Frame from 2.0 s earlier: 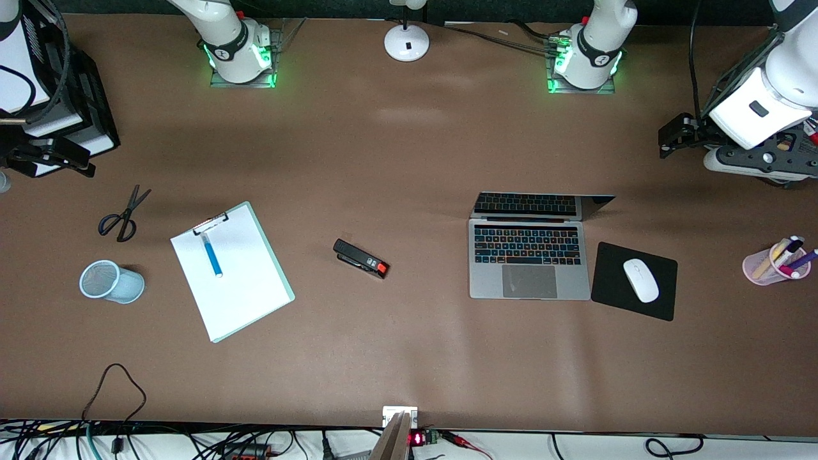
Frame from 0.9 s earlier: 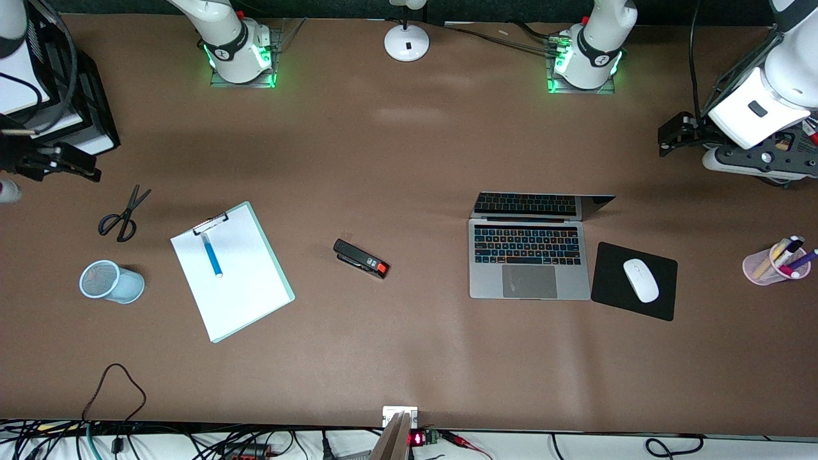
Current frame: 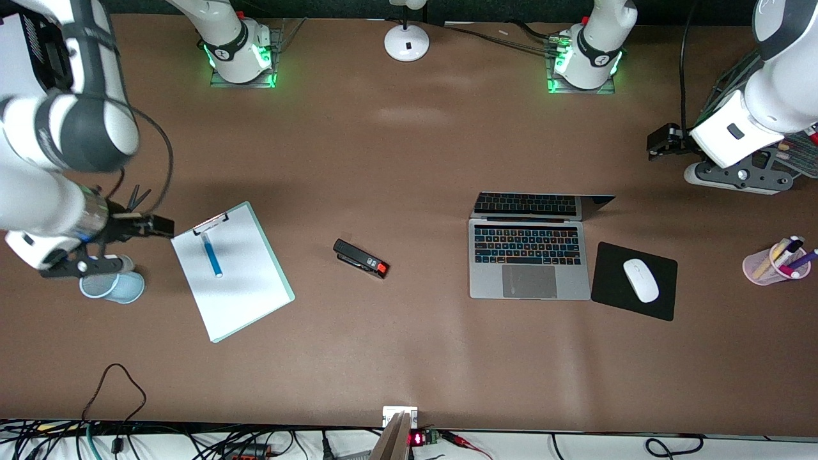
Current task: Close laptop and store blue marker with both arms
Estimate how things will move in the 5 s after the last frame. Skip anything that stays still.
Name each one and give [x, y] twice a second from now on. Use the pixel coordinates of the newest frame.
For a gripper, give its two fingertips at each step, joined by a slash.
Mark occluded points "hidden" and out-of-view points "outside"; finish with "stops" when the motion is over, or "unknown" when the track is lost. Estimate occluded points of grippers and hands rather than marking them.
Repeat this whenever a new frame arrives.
robot's left gripper: [650, 156]/[698, 163] [660, 157]/[674, 160] [666, 158]/[667, 158] [649, 147]/[650, 147] [579, 141]/[580, 142] [550, 153]/[550, 153] [541, 172]/[542, 172] [538, 199]/[539, 199] [544, 222]/[545, 222] [542, 247]/[543, 247] [538, 268]/[539, 268]
robot's right gripper: [124, 236]/[169, 234] [161, 272]/[200, 265] [180, 280]/[216, 269] [187, 279]/[221, 265] [193, 275]/[219, 265] [198, 273]/[217, 265] [200, 272]/[216, 265] [203, 272]/[219, 265] stops

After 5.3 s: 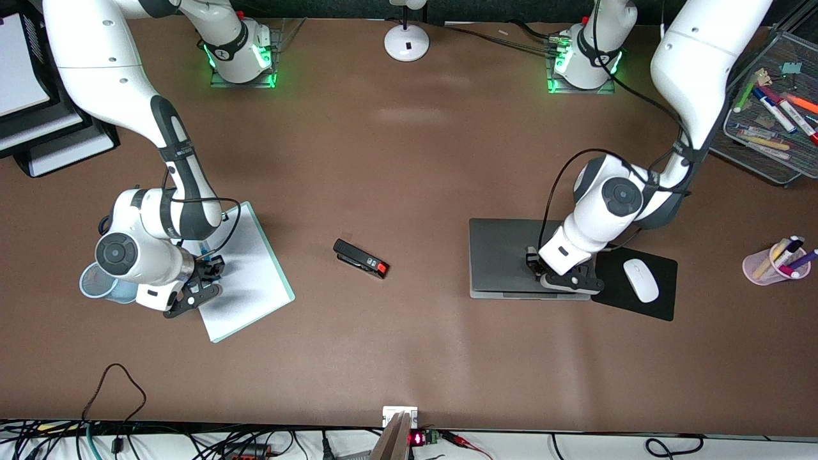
blue marker: [210, 254] [188, 249] [149, 262] [119, 273] [104, 275] [90, 272] [88, 281] [92, 284] [98, 283] [103, 282] [106, 283]
robot's left gripper: [535, 276]/[536, 276] [528, 283]/[529, 283] [528, 284]/[529, 284] [531, 285]/[532, 286] [562, 260]/[563, 260] [582, 210]/[584, 210] [603, 188]/[622, 192] [609, 180]/[658, 189] [631, 182]/[681, 190] [678, 181]/[729, 186] [679, 170]/[731, 174]
robot's right gripper: [208, 277]/[214, 274] [192, 282]/[199, 278] [163, 281]/[170, 275] [130, 286]/[135, 279] [107, 283]/[113, 276] [94, 275]/[99, 268] [90, 287]/[95, 280] [94, 290]/[99, 283] [98, 286]/[102, 279] [105, 285]/[109, 278] [83, 297]/[98, 277]

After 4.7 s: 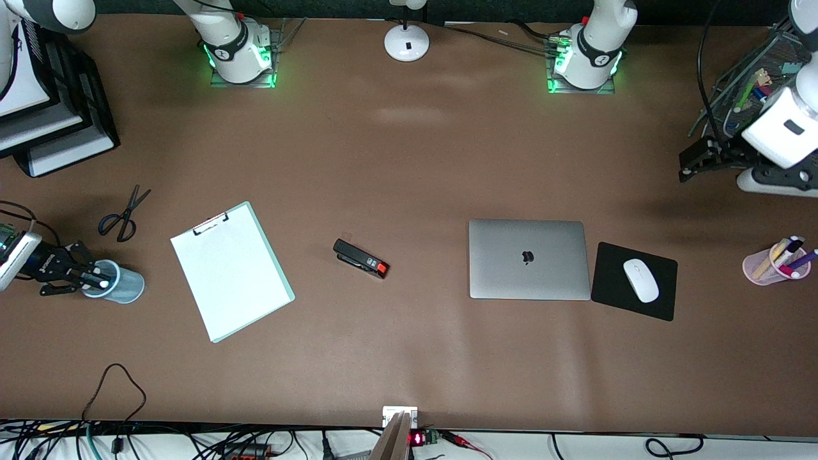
robot's left gripper: [680, 179]/[732, 183] [677, 169]/[729, 172] [673, 166]/[725, 170] [667, 165]/[718, 170] stops
robot's right gripper: [105, 284]/[109, 278] [70, 303]/[92, 275] [48, 293]/[73, 256] [44, 269]/[70, 232] [86, 266]/[117, 232] [122, 257]/[160, 236] [126, 227]/[171, 221] [48, 205]/[99, 207] [13, 177]/[69, 181] [27, 166]/[80, 170] [26, 158]/[78, 161]

